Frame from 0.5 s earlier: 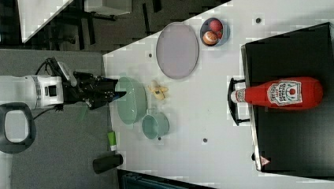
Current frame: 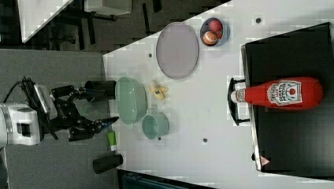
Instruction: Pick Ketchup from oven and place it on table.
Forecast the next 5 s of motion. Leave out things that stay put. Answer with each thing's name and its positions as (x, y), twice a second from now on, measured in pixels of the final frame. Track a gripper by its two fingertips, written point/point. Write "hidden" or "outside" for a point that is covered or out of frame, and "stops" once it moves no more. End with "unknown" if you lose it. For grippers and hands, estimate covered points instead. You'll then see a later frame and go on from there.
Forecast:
red ketchup bottle: (282, 93) (282, 93) (282, 93) (282, 93) (278, 98) (274, 103) (239, 100) (192, 94) (145, 89) (161, 91) (189, 96)
black robot gripper: (109, 91)/(118, 118) (164, 89)/(173, 121) (219, 86)/(227, 125) (274, 84)/(281, 128) (273, 88)/(278, 123) (270, 91)/(274, 118) (236, 89)/(242, 110) (190, 84)/(199, 102) (145, 80)/(157, 93) (161, 83)/(173, 96) (187, 87)/(199, 102)

